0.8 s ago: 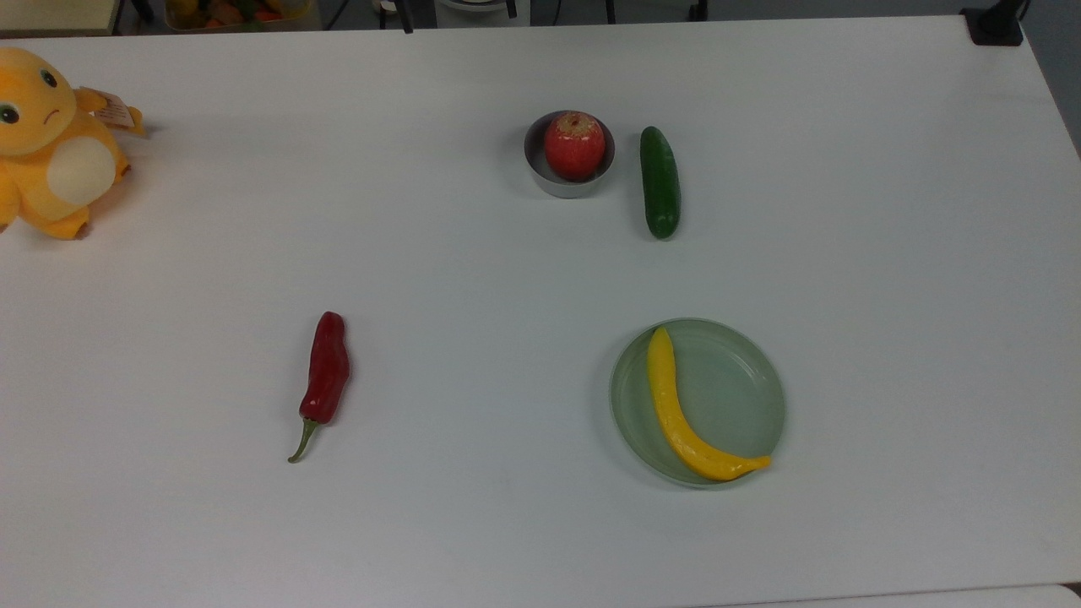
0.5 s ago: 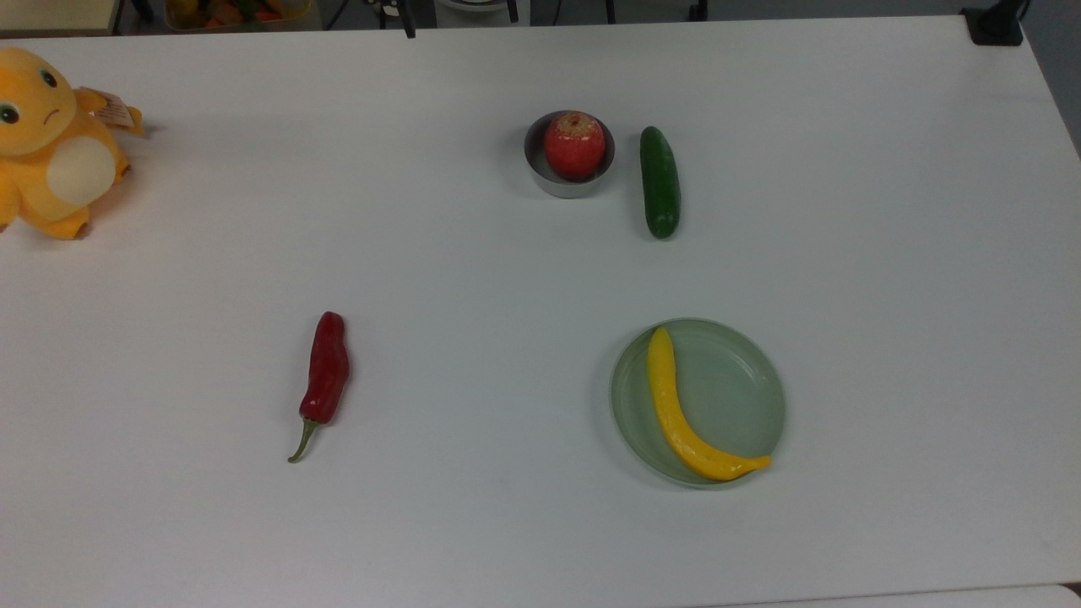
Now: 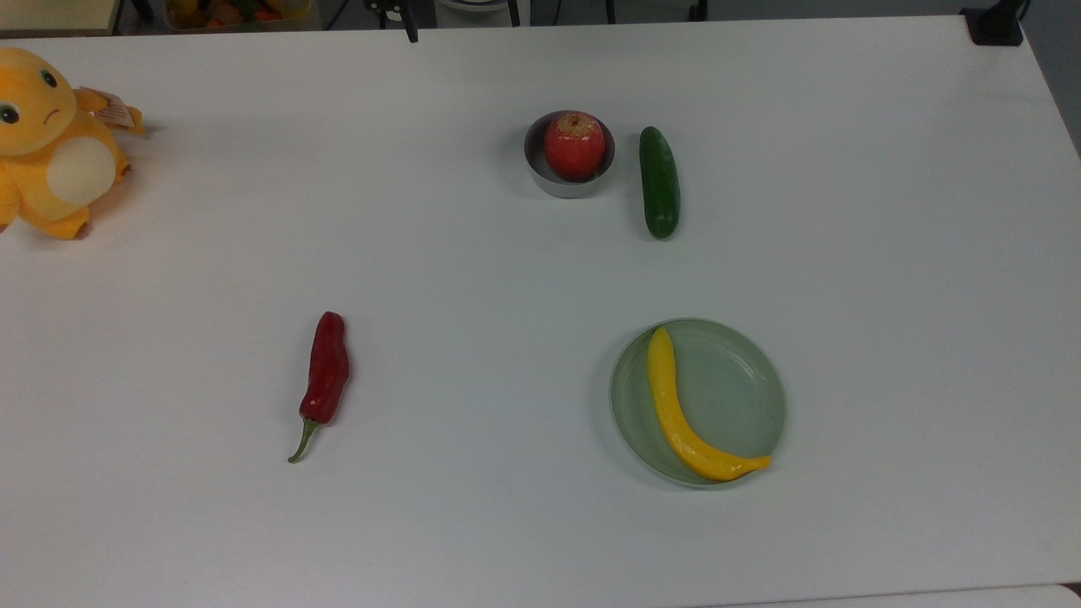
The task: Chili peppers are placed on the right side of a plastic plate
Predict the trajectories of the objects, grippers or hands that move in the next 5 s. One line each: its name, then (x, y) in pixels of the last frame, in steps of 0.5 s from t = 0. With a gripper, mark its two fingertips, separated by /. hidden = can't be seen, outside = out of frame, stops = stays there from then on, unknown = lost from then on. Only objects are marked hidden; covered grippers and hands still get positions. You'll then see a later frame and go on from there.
red chili pepper: (324, 377) (324, 377) (324, 377) (324, 377) (324, 377) (324, 377) (322, 377) (319, 379) (312, 382) (350, 360) (470, 357)
gripper: (416, 36)/(508, 22) (412, 46)/(503, 33) (383, 100)/(478, 91) (310, 206)/(404, 209) (274, 308)/(360, 313) (276, 352)/(357, 357) (282, 371)/(357, 376) (304, 380)/(338, 382) (300, 383)/(336, 385) (324, 358)/(365, 358) (480, 349)/(520, 344)

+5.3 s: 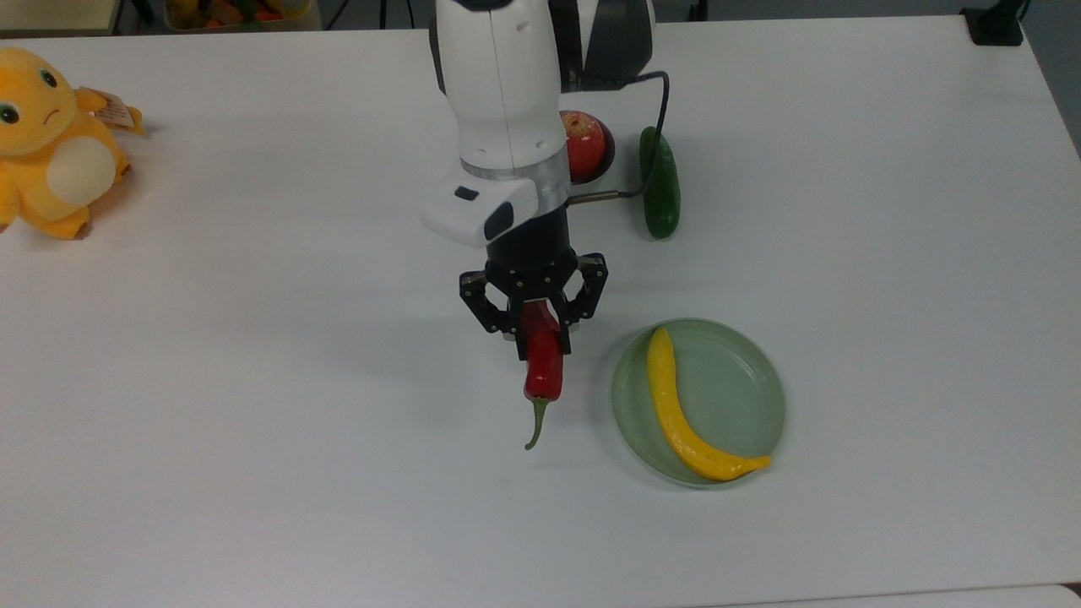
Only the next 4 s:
red chili pepper: (542, 356) (565, 381) (575, 395) stops
gripper: (524, 353)/(562, 348) (556, 381)/(591, 375) (559, 397)/(593, 391) (559, 397)/(595, 391) (539, 393)/(616, 380) (537, 385)/(620, 370) (472, 194)/(567, 182) (415, 2)/outside outside

